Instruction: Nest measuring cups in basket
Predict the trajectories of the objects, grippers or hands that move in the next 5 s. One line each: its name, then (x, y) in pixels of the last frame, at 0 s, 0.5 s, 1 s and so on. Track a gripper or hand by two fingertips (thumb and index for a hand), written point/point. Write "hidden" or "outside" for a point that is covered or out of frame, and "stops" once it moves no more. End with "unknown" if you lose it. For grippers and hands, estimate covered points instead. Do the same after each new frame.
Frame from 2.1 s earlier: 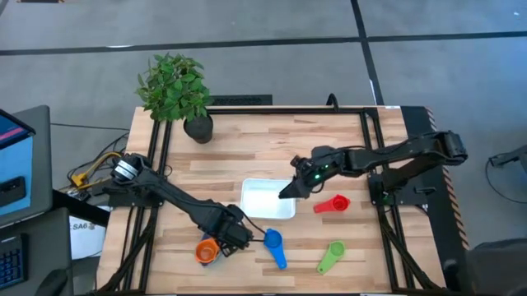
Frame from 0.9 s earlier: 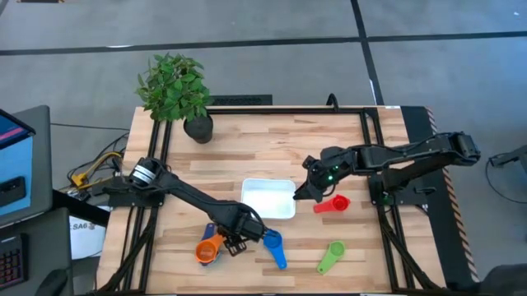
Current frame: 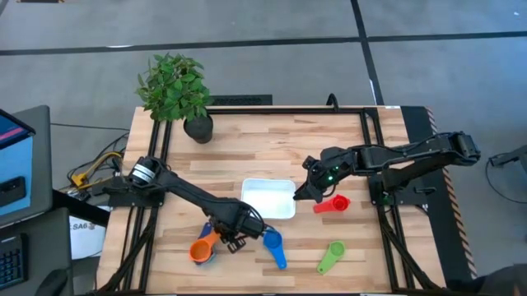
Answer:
robot's left gripper: (219, 229)/(223, 235) (217, 226)/(221, 232) (214, 226)/(219, 231) (209, 224)/(215, 228) (195, 222)/(201, 225) (191, 225)/(197, 227) (211, 216)/(217, 219) (201, 220)/(208, 223) (202, 210)/(206, 212) (183, 221)/(183, 221) (177, 232)/(177, 232)
robot's right gripper: (292, 198)/(294, 193) (292, 197)/(294, 192) (291, 196)/(294, 191) (291, 193)/(293, 188) (291, 193)/(293, 188) (292, 193)/(294, 188) (292, 190)/(295, 184) (292, 192)/(296, 187) (272, 210)/(273, 206) (241, 224)/(242, 221) (220, 231)/(220, 230)

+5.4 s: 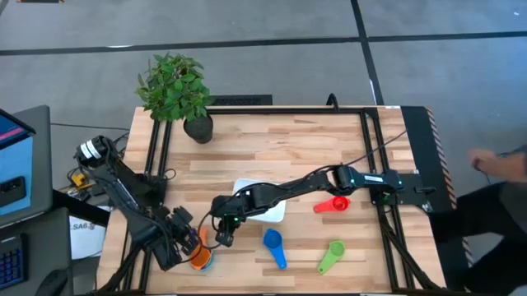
white rectangular basket: (259, 200) (259, 200) (262, 193) stops
passerby's hand: (475, 154)/(471, 161) (450, 134)/(449, 142) (429, 69)/(431, 79) (404, 12)/(408, 20) outside outside outside outside outside outside outside
robot's left gripper: (190, 230)/(190, 230) (198, 225)/(198, 225) (193, 225)/(193, 225) (189, 232)/(189, 232) (200, 234)/(200, 234) (210, 232)/(210, 232) (208, 233)/(208, 233) (213, 235)/(213, 235) (210, 225)/(210, 225) (217, 212)/(217, 212) (240, 183)/(242, 185)
robot's right gripper: (218, 233)/(219, 232) (235, 227)/(235, 227) (253, 219)/(253, 219) (227, 225)/(227, 225) (223, 237)/(223, 237) (224, 244)/(224, 244) (222, 250)/(222, 250) (222, 239)/(222, 239) (221, 227)/(221, 226) (238, 198)/(238, 197) (279, 187)/(279, 187)

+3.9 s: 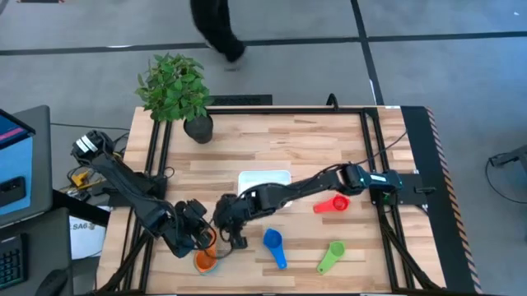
white rectangular basket: (265, 190) (265, 190) (265, 190) (265, 190) (265, 190) (265, 190) (265, 190) (265, 190) (260, 188) (253, 185) (252, 185)
robot's left gripper: (210, 227)/(210, 227) (215, 215)/(215, 215) (234, 190)/(235, 191) (251, 162)/(255, 164) (256, 157)/(259, 160) (256, 157)/(259, 162) (244, 171)/(247, 174) (219, 190)/(220, 194) (210, 202)/(213, 204) (223, 226)/(225, 229) (230, 214)/(233, 218)
robot's right gripper: (221, 231)/(221, 230) (232, 201)/(232, 201) (271, 190)/(271, 189) (309, 177)/(309, 176) (334, 183)/(337, 179) (336, 192)/(339, 186) (309, 206)/(312, 202) (276, 224)/(281, 220) (276, 233)/(281, 227) (278, 233)/(279, 232) (257, 226)/(258, 226)

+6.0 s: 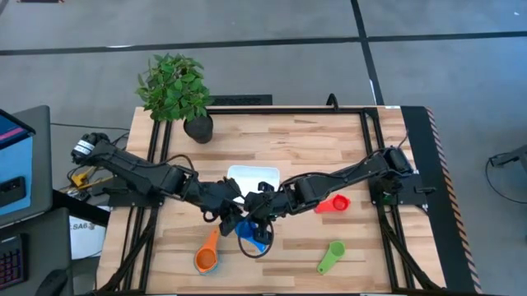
blue measuring cup: (249, 233) (249, 233) (249, 233) (249, 231) (249, 230) (249, 231) (250, 232) (251, 234) (255, 237) (259, 241) (259, 243)
robot's left gripper: (244, 214)/(246, 220) (243, 219)/(243, 220) (241, 222)/(242, 224) (239, 221)/(240, 224) (242, 217)/(243, 219) (241, 219)/(241, 220) (238, 220)/(238, 220) (234, 210)/(235, 214) (232, 227)/(230, 232) (239, 231)/(235, 240) (239, 234)/(234, 242)
robot's right gripper: (246, 218)/(247, 218) (246, 218)/(246, 218) (245, 218)/(245, 217) (245, 216)/(245, 216) (245, 217)/(245, 216) (244, 217)/(244, 216) (243, 217)/(243, 216) (250, 220)/(250, 219) (254, 229)/(254, 229) (252, 231)/(252, 230) (251, 233)/(251, 232)

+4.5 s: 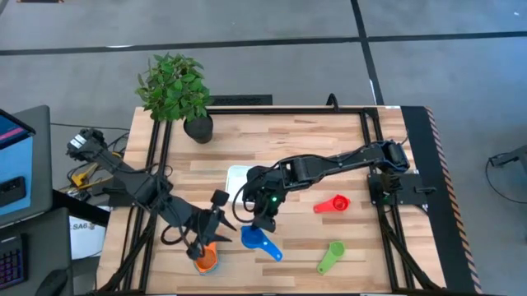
blue measuring cup: (259, 241) (259, 243) (260, 239) (255, 230) (246, 224) (234, 224) (221, 224) (213, 207) (208, 196) (201, 196) (197, 198)
robot's left gripper: (239, 231)/(235, 240) (239, 234)/(234, 242) (243, 235)/(238, 242) (244, 226)/(240, 234) (234, 198)/(235, 203) (199, 215)/(199, 215) (198, 228)/(200, 230) (207, 229)/(212, 235) (205, 225)/(211, 231) (204, 214)/(206, 216) (187, 218)/(187, 218)
robot's right gripper: (252, 231)/(252, 230) (251, 233)/(251, 232) (253, 229)/(253, 228) (249, 224)/(249, 223) (238, 199)/(238, 199) (228, 220)/(228, 219) (224, 212)/(224, 212) (218, 196)/(218, 195) (217, 185)/(218, 185) (215, 185)/(215, 185) (214, 200)/(216, 197)

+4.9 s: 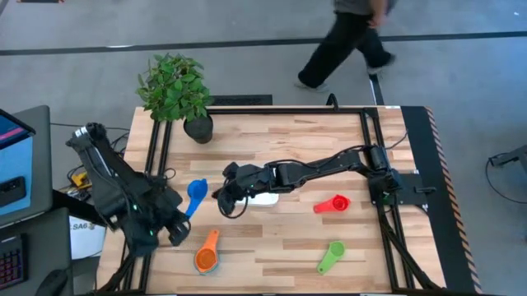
blue measuring cup: (196, 196) (201, 207) (208, 207) (214, 196) (215, 175) (209, 168) (201, 180) (200, 204) (207, 238) (206, 247) (206, 254)
passerby's hand: (371, 22)/(375, 27) (473, 16)/(477, 20) outside outside outside outside outside outside outside outside outside
robot's left gripper: (191, 219)/(191, 219) (187, 225)/(187, 225) (196, 232)/(196, 232) (202, 209)/(202, 209) (201, 165)/(203, 169) (206, 153)/(209, 156) (207, 155)/(207, 155) (201, 196)/(201, 196) (217, 241)/(217, 241) stops
robot's right gripper: (212, 197)/(214, 194) (211, 196)/(211, 187) (214, 200)/(214, 190) (223, 187)/(224, 187) (225, 175)/(225, 175) (221, 168)/(222, 169) (217, 172)/(219, 171) (231, 224)/(234, 216) (263, 233)/(264, 222) (266, 232)/(269, 223) (265, 233)/(269, 223)

